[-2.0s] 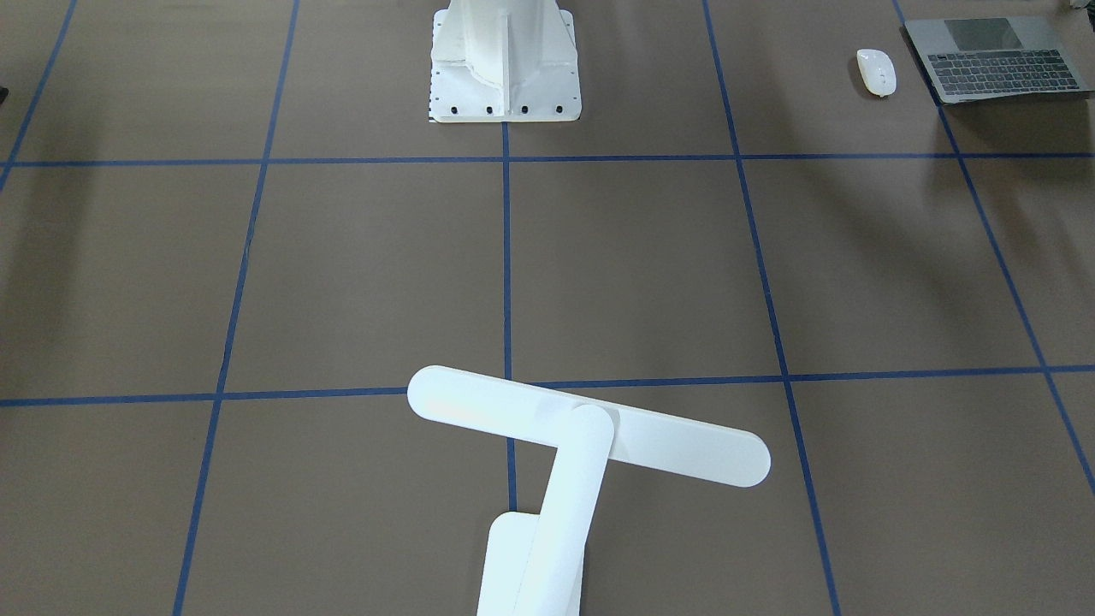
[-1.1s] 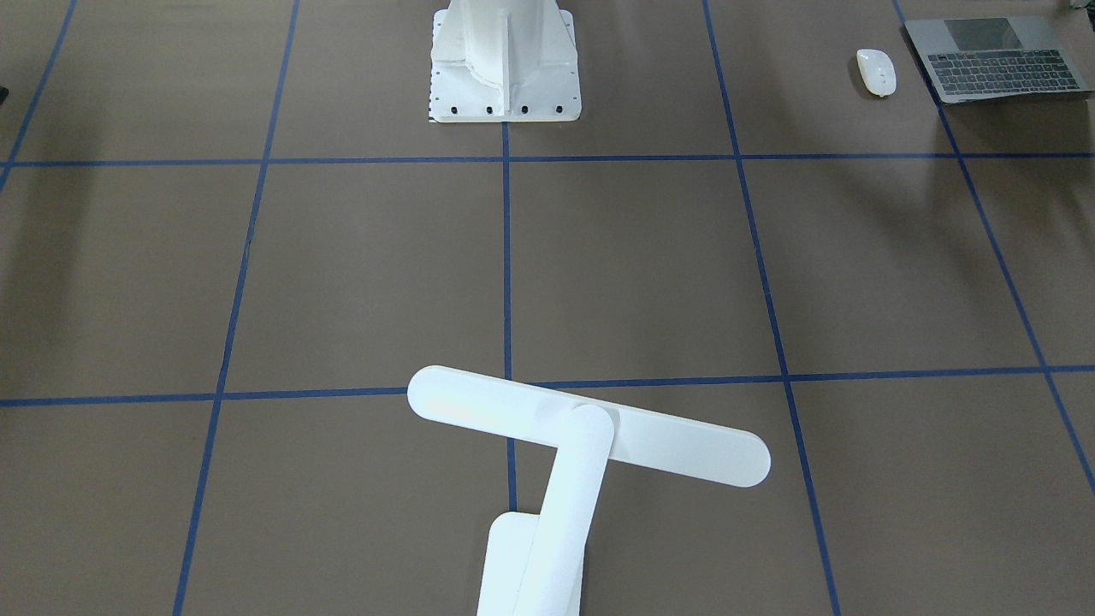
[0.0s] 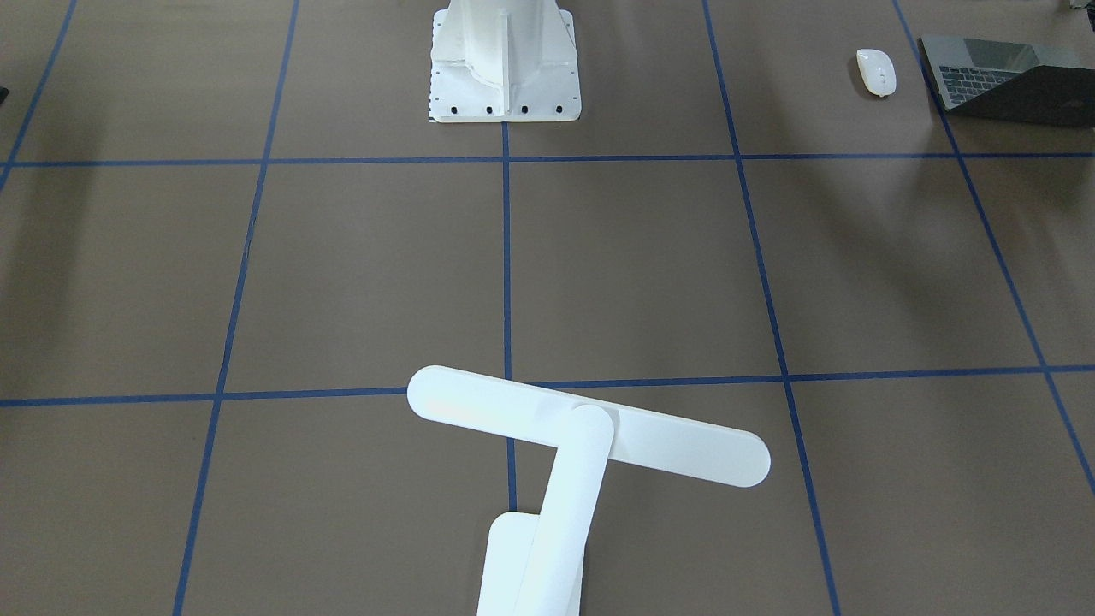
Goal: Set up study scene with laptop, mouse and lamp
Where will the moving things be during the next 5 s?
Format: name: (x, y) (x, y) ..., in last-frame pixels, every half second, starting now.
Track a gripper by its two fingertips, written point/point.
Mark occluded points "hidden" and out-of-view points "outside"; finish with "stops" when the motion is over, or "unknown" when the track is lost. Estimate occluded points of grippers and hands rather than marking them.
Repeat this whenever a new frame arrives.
grey laptop: (1018, 82) (1033, 101) (1048, 120) (977, 147) (888, 176) (802, 206) (735, 241) (668, 276) (643, 297) (641, 312) (638, 326)
robot's left gripper: outside outside outside outside (1024, 171)/(1025, 175) (872, 188)/(872, 192) (803, 226)/(803, 230) (754, 282)/(755, 287) (743, 322)/(743, 327) (737, 346)/(737, 350) (735, 370)/(735, 374)

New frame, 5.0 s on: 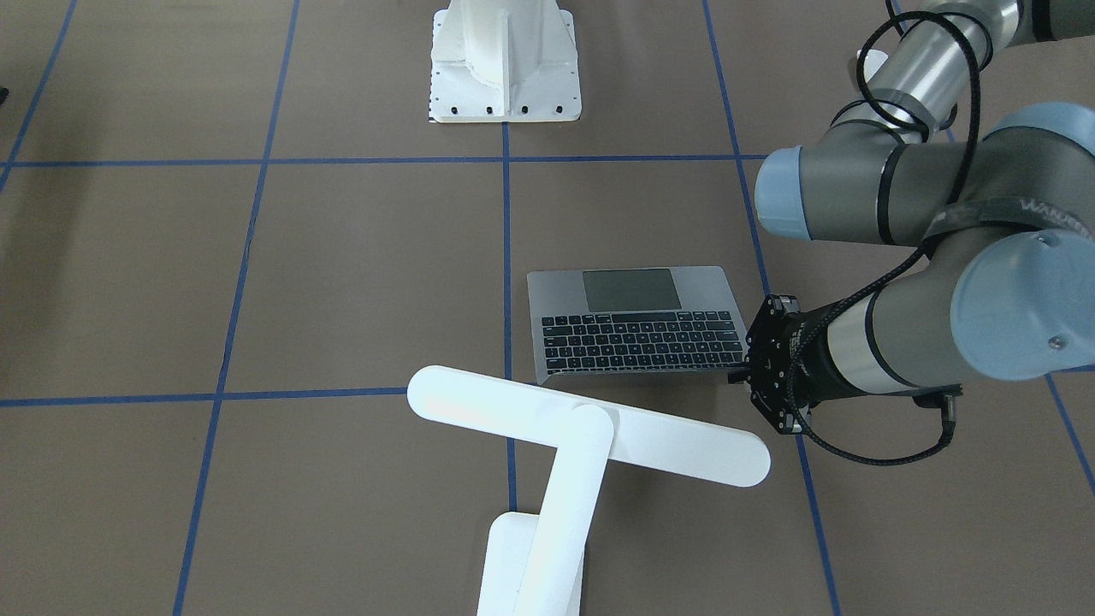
grey laptop: (638, 327) (640, 343) (642, 359) (641, 366) stops
robot's left gripper: (735, 371)/(735, 376) (739, 395)/(739, 400) (739, 416)/(740, 421) (723, 413)/(723, 418) (713, 411)/(714, 415) (712, 394)/(717, 433) (734, 377)/(747, 458) (798, 349)/(813, 430) (849, 316)/(845, 383) (874, 287)/(856, 339) (875, 262)/(845, 302)

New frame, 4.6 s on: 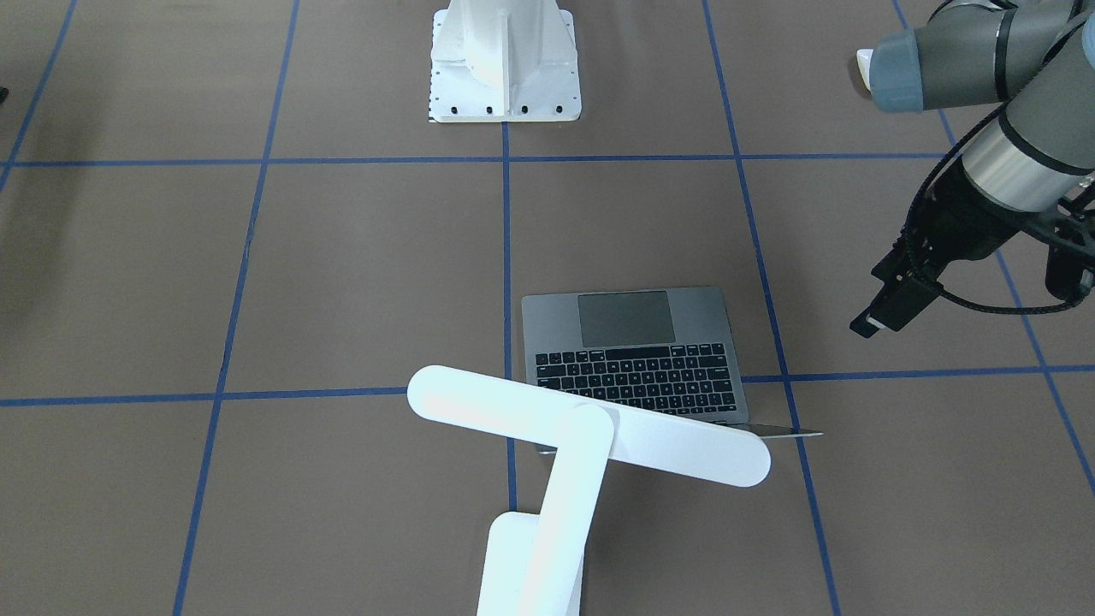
robot's left gripper: (879, 281)/(858, 330) (868, 255)/(836, 293) (853, 239)/(817, 273) (847, 231)/(810, 262) (835, 234)/(796, 264) (826, 236)/(785, 265) stops

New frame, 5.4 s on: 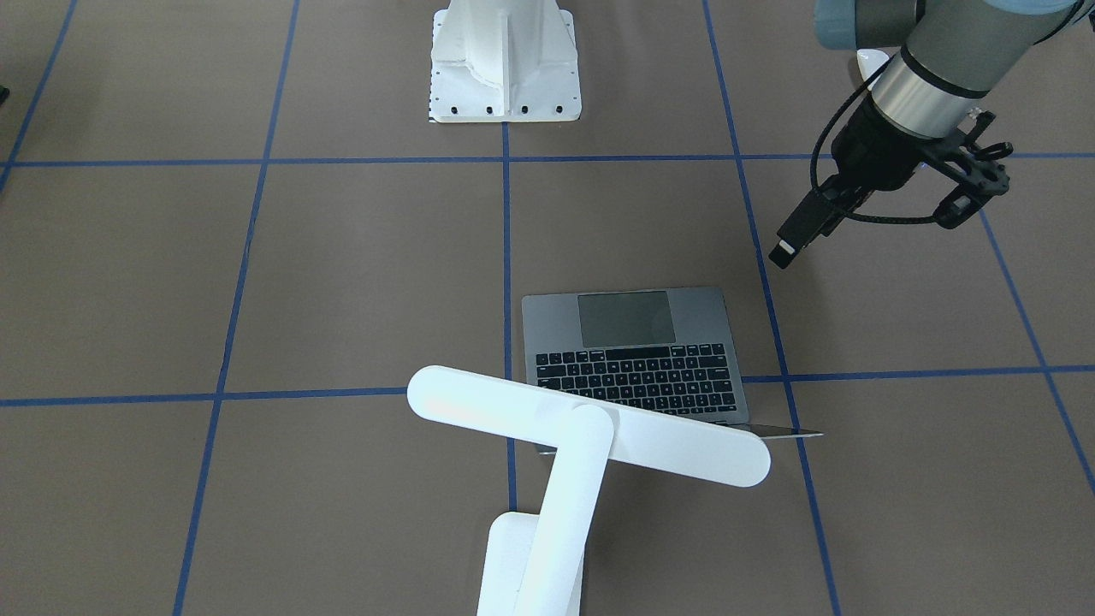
black mouse pad: (2, 96) (3, 93) (4, 100) (5, 108) (22, 152) (117, 180) (218, 200) (293, 221) (327, 260) (359, 299) (387, 332)
robot's left gripper: (819, 234)/(778, 263) (817, 232)/(776, 260) (812, 231)/(771, 259) (810, 224)/(768, 251) (836, 214)/(786, 231) (889, 196)/(834, 207) (930, 198)/(874, 209) (941, 208)/(886, 222) (942, 209)/(887, 224) (941, 216)/(887, 231) (942, 218)/(887, 234)
robot's right gripper: outside outside outside outside outside (102, 168)/(102, 168) (221, 175)/(221, 175) (282, 217)/(282, 216) (325, 289)/(325, 289) (369, 337)/(369, 337) (398, 373)/(397, 373)

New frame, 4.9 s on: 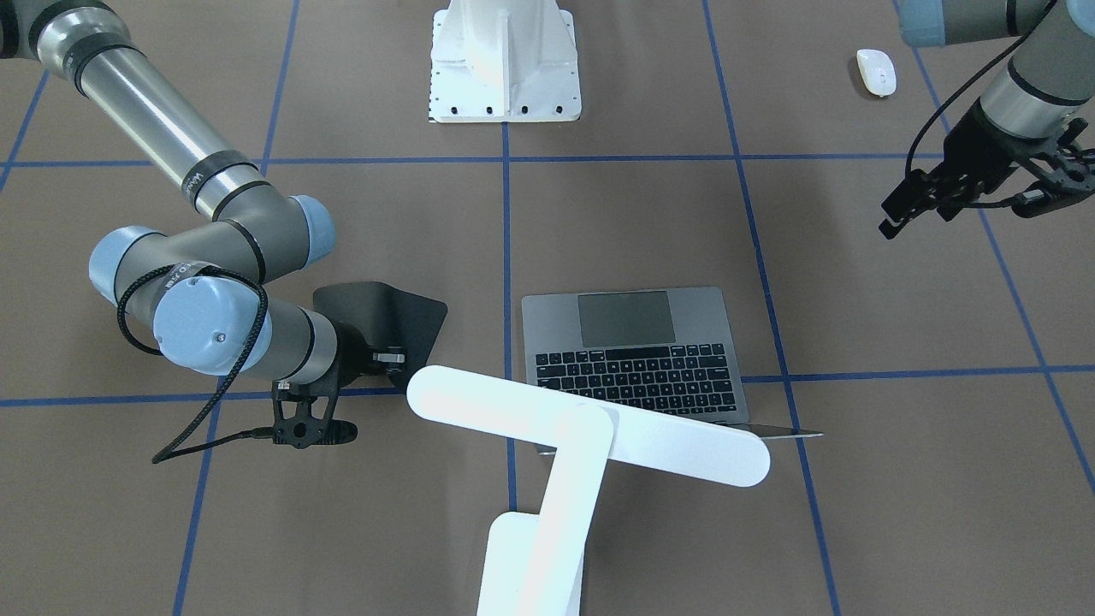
black mouse pad: (383, 330) (401, 340) (418, 349) stops
robot's left gripper: (942, 218)/(887, 234) (942, 224)/(887, 241) (940, 228)/(885, 245) (940, 230)/(885, 247) (943, 233)/(888, 250) (945, 235)/(891, 253) (954, 227)/(898, 242) (984, 188)/(929, 198) (998, 140)/(950, 152) (984, 94)/(938, 105) (939, 83)/(894, 96)
robot's right gripper: (391, 369)/(391, 369) (422, 384)/(422, 384) (435, 397)/(434, 397) (445, 397)/(445, 397) (465, 398)/(432, 405) (485, 419)/(419, 433) (422, 422)/(355, 436) (322, 378)/(256, 383) (257, 305)/(185, 308) (229, 288)/(156, 293) (230, 288)/(156, 293)

